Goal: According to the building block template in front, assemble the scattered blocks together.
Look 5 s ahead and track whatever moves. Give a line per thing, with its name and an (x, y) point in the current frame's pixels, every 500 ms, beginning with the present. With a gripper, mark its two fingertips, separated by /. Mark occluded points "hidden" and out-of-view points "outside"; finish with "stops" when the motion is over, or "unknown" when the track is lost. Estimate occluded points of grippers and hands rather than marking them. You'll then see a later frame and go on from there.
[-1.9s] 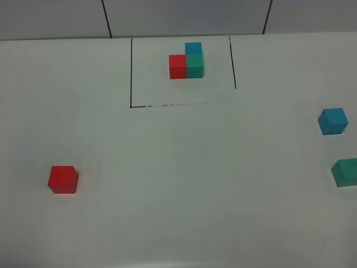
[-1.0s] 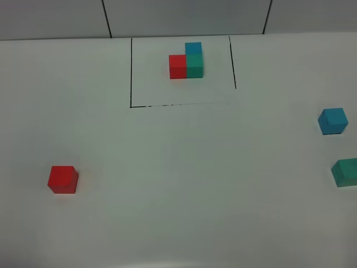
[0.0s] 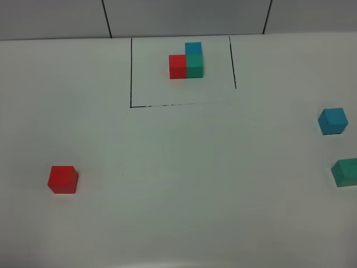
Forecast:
right gripper: outside outside outside outside (337, 112)/(356, 107) (322, 109)/(356, 106) (323, 112)/(356, 109) (319, 107)/(356, 105) (316, 107)/(356, 104) (315, 117)/(356, 113) (314, 128)/(354, 123)

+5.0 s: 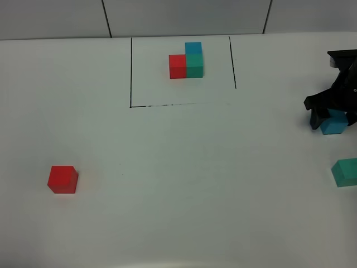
blue cube: (333, 121) (329, 121) (265, 121) (211, 143) (206, 134) (202, 126) (197, 128) (199, 131) (201, 129) stops
right gripper: (314, 128)/(354, 124) (321, 126)/(343, 117) (262, 129)/(272, 115) (212, 154)/(211, 136) (210, 145)/(207, 127) (207, 136)/(203, 119) (201, 137)/(198, 120) (200, 140)/(199, 123) (203, 140)/(202, 121) (205, 131)/(205, 113) (207, 121)/(209, 106)

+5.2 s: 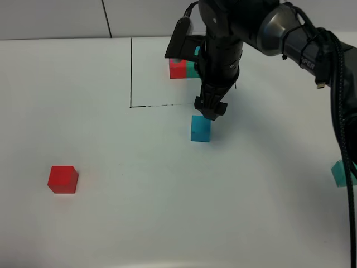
green cube: (346, 173) (346, 173) (346, 173) (346, 173) (346, 173) (346, 173) (323, 173) (290, 173) (215, 154) (198, 152) (194, 152)
right gripper: (208, 118)/(210, 103) (230, 129)/(225, 112) (288, 140)/(282, 125) (337, 164)/(347, 153) (335, 172)/(353, 162) (330, 180)/(356, 171) (308, 181)/(336, 175) (279, 179)/(306, 178) (205, 161)/(228, 158) (187, 158)/(210, 155) (183, 158)/(206, 156)

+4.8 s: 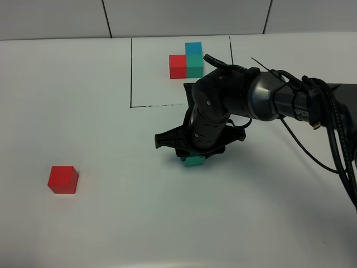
green cube: (194, 153) (194, 150) (199, 146) (201, 145) stops
right gripper: (183, 159)/(206, 157) (184, 157)/(206, 155) (189, 152)/(212, 151) (190, 152)/(213, 150) (192, 151)/(215, 149) (191, 152)/(216, 149) (186, 154)/(231, 148) (216, 127)/(251, 120) (303, 73)/(295, 65) (356, 76)/(350, 67) outside

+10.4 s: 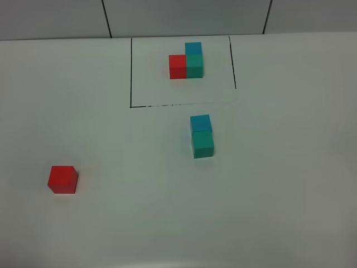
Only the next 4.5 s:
red cube: (63, 180) (63, 180) (63, 180) (63, 180) (63, 180) (63, 179) (63, 174) (63, 169) (93, 144) (153, 141)
left gripper: outside outside (18, 184)/(0, 187) (47, 178)/(12, 178) (71, 174)/(23, 174) (75, 179)/(30, 178) (72, 180)/(36, 176) (70, 180)/(43, 174) (94, 156)/(85, 138) (152, 153)/(147, 133)

